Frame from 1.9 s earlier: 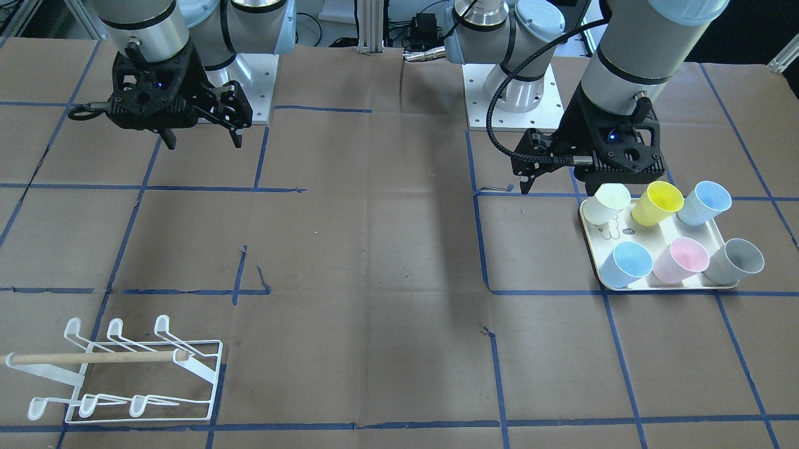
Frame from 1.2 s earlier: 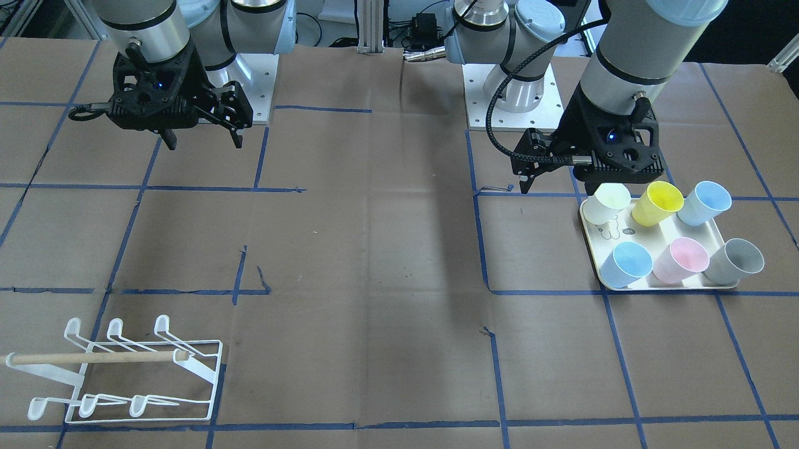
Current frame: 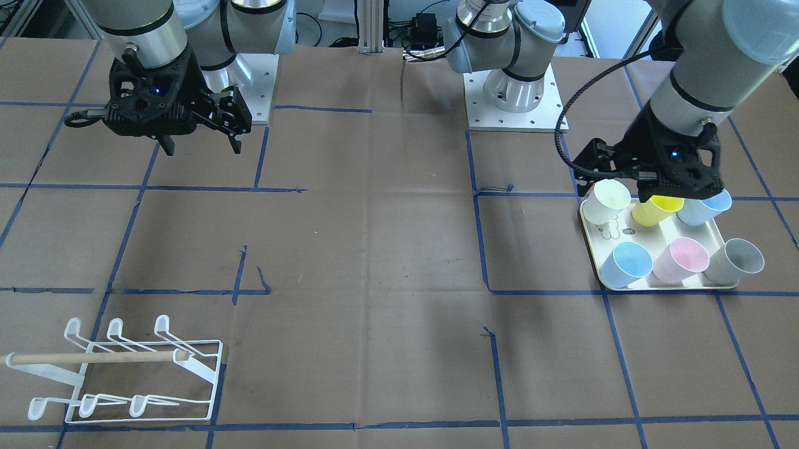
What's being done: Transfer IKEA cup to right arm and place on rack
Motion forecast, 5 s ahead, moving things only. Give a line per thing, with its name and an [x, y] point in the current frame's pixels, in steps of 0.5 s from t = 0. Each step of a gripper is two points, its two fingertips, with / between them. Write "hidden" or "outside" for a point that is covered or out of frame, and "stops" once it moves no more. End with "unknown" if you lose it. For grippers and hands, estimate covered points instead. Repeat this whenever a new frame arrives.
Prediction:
light blue cup: [625, 264] [625, 264] [625, 264] [625, 264] [625, 264] [625, 264] [625, 264] [629, 263] [641, 257] [653, 251] [630, 277]
robot's left gripper: [634, 198]/[578, 193] [675, 208]/[624, 204] [663, 225]/[615, 223] [653, 247]/[608, 246] [641, 262]/[598, 262] [635, 267]/[593, 268] [641, 270]/[600, 271] [630, 269]/[615, 270] [626, 257]/[625, 257] [643, 243]/[642, 243] [642, 267]/[641, 267]
robot's right gripper: [236, 149]/[176, 151] [231, 180]/[165, 186] [262, 235]/[189, 243] [300, 225]/[232, 228] [305, 217]/[246, 222] [314, 211]/[271, 215] [330, 206]/[299, 214] [354, 177]/[331, 187] [360, 163]/[341, 176] [361, 158]/[342, 174] [358, 145]/[342, 167]

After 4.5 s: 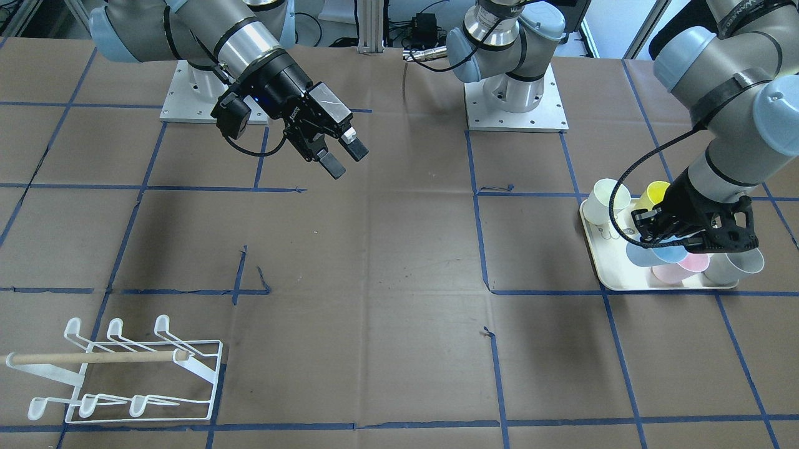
light blue cup: [654, 251] [628, 279] [602, 307] [572, 331] [492, 305] [415, 280] [404, 264] [392, 248] [386, 244] [382, 244] [379, 244]
robot's left gripper: [644, 244]/[643, 244] [641, 269]/[640, 269] [610, 302]/[609, 302] [545, 292]/[544, 291] [469, 266]/[468, 265] [419, 249]/[419, 248] [394, 217]/[393, 216] [392, 211]/[392, 210] [385, 211]/[384, 210] stops
robot's right gripper: [361, 157]/[341, 173] [358, 144]/[342, 167] [347, 134]/[335, 162] [332, 122]/[325, 156] [308, 116]/[304, 155] [304, 116]/[301, 156] [273, 148]/[273, 178] [278, 167]/[283, 185] [312, 179]/[317, 188] [331, 203]/[335, 201] [342, 229]/[344, 221]

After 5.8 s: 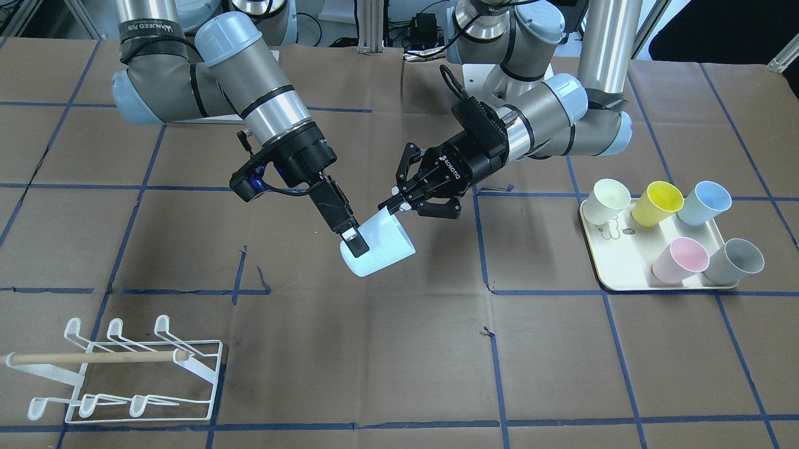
light blue cup: [378, 244] [378, 244] [378, 244] [378, 244] [378, 244] [377, 244] [365, 250] [294, 286] [224, 323] [157, 361] [101, 409]
robot's left gripper: [380, 213]/[380, 212] [380, 214]/[380, 213] [380, 214]/[379, 213] [380, 214]/[379, 213] [380, 215]/[379, 213] [396, 229]/[373, 194] [454, 243]/[414, 194] [529, 283]/[477, 238] [583, 324]/[513, 298] [595, 260]/[526, 251] [576, 198]/[516, 193]
robot's right gripper: [362, 252]/[361, 240] [367, 256]/[365, 243] [370, 259]/[367, 245] [372, 260]/[369, 248] [373, 260]/[370, 249] [372, 258]/[370, 248] [368, 265]/[366, 255] [307, 303]/[302, 296] [226, 334]/[202, 332] [165, 372]/[122, 371] [110, 428]/[57, 428]

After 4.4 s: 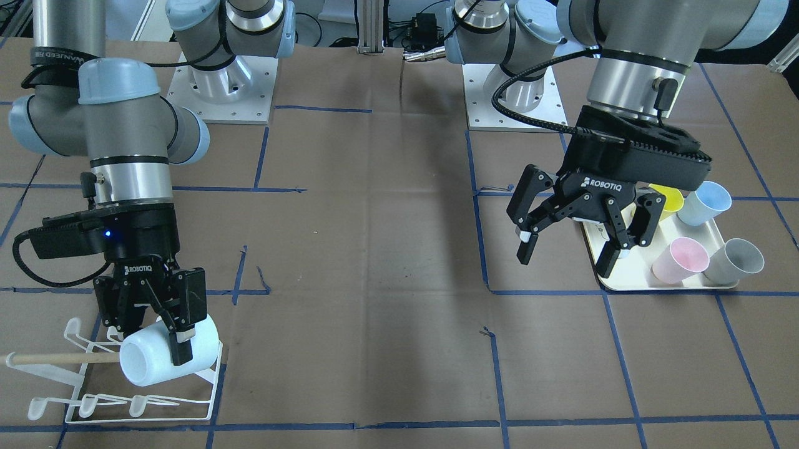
light blue cup: [170, 350] [114, 398] [99, 419] [119, 418] [139, 414] [154, 411] stops
robot's left gripper: [595, 277]/[523, 264] [575, 211]/[514, 205] [592, 172]/[533, 172] [660, 166]/[605, 169] [683, 159]/[635, 158] [663, 162]/[616, 158] [645, 179]/[601, 176] [620, 192]/[579, 190] [615, 202]/[576, 200] [612, 203]/[577, 201] [594, 203]/[592, 203]
robot's right gripper: [179, 360]/[139, 359] [116, 420]/[63, 420] [111, 439]/[59, 439] [137, 431]/[87, 431] [157, 418]/[106, 419] [154, 404]/[85, 406] [186, 352]/[113, 360] [271, 268]/[215, 283] [303, 234]/[276, 253] [309, 216]/[305, 240] [312, 217]/[318, 239]

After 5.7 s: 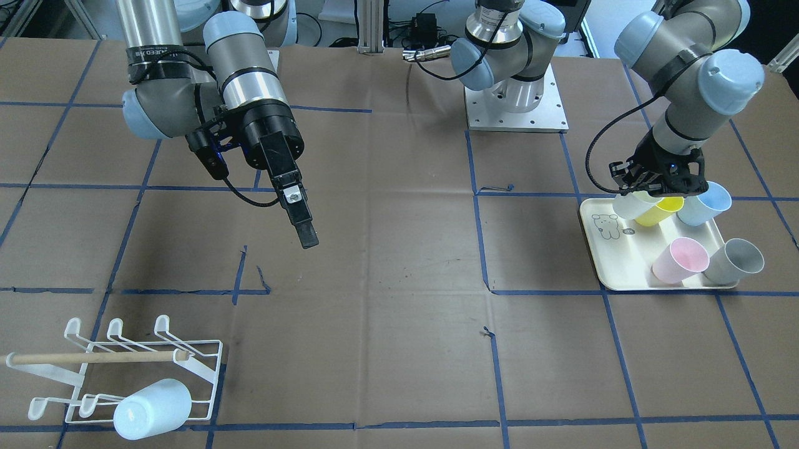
white cup: [638, 200] [674, 203] [669, 225] [631, 264] [592, 302] [524, 311] [463, 295] [431, 272] [402, 251] stops
robot's left gripper: [623, 192]/[622, 192] [653, 191]/[652, 191] [683, 207]/[682, 207] [653, 244]/[651, 243] [594, 276]/[592, 274] [509, 281]/[507, 279] [444, 255]/[443, 254] [403, 227]/[402, 225] stops
robot's right gripper: [301, 223]/[310, 244] [299, 222]/[308, 244] [294, 226]/[304, 247] [272, 231]/[286, 252] [256, 231]/[272, 255] [259, 232]/[274, 254] [280, 226]/[293, 249] [319, 223]/[329, 241] [346, 233]/[353, 245] [365, 244]/[370, 251] [388, 251]/[389, 257]

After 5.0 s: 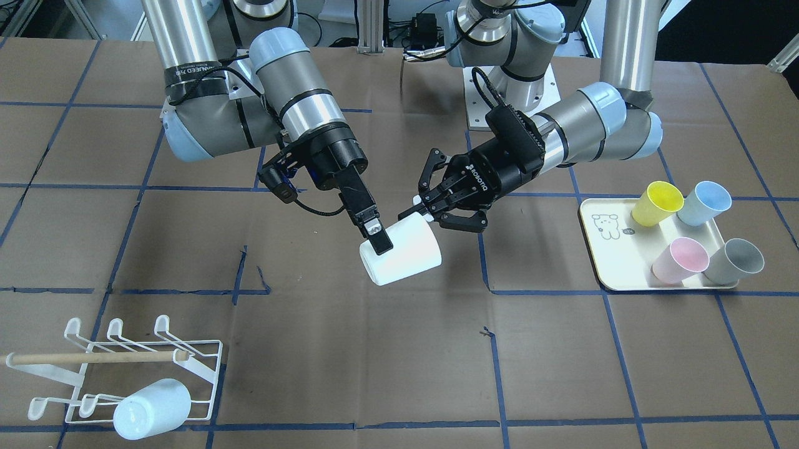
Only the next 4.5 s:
white cup: [401, 251] [400, 251] [400, 251] [399, 251] [399, 248] [383, 257] [364, 267] [285, 294] [160, 336] [35, 378]
robot's left gripper: [400, 223]/[399, 222] [400, 223]/[399, 222] [400, 223]/[399, 221] [400, 224]/[398, 220] [403, 228]/[396, 217] [421, 241]/[394, 197] [478, 247]/[443, 191] [532, 283]/[488, 230] [595, 321]/[539, 283] [628, 283]/[567, 266]
robot's right gripper: [387, 251]/[388, 257] [393, 257]/[394, 262] [394, 261]/[395, 265] [396, 265]/[396, 269] [397, 267]/[397, 270] [398, 265]/[397, 269] [388, 271]/[389, 275] [288, 314]/[295, 318] [173, 346]/[157, 356] [29, 395]/outside

